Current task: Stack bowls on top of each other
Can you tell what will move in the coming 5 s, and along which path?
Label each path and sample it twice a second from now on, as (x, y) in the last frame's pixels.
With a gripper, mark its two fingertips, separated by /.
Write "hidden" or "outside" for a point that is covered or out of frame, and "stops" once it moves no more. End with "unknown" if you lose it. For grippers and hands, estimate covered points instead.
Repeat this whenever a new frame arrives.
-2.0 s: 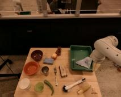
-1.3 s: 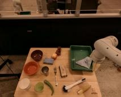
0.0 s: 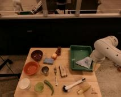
robot's right gripper: (93, 70)/(90, 57) (93, 70)/(90, 57) (87, 66)/(84, 53) (77, 61)/(76, 49) (76, 61)/(76, 49) (74, 60)/(74, 48) (63, 57)/(64, 45) (51, 54)/(53, 42) (47, 53)/(49, 42) (47, 53)/(49, 42) (44, 53)/(47, 42)

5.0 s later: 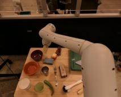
dark purple bowl: (37, 55) (37, 55) (37, 55) (37, 55) (37, 55) (38, 55) (38, 55) (38, 55) (36, 53) (34, 50) (32, 50)
robot's right gripper: (44, 53)/(47, 42) (43, 52)/(45, 42) (38, 53)/(40, 43) (35, 54)/(36, 44) (37, 55)/(38, 46) (39, 55)/(40, 48) (40, 52)/(40, 51) (39, 51)/(39, 50) (36, 48)/(37, 47) (35, 45)/(35, 44) (32, 45)/(32, 45)

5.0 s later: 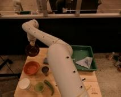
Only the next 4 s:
dark purple bowl: (32, 50) (31, 55) (31, 61) (30, 64) (29, 66) (30, 66) stops
robot's right gripper: (32, 45)/(32, 45) (30, 49)/(30, 49) (31, 56)/(31, 56) (29, 59)/(29, 58) (29, 61)/(29, 60) (30, 61)/(30, 60) (31, 62)/(31, 60) (31, 62)/(31, 60) (30, 65)/(32, 57)

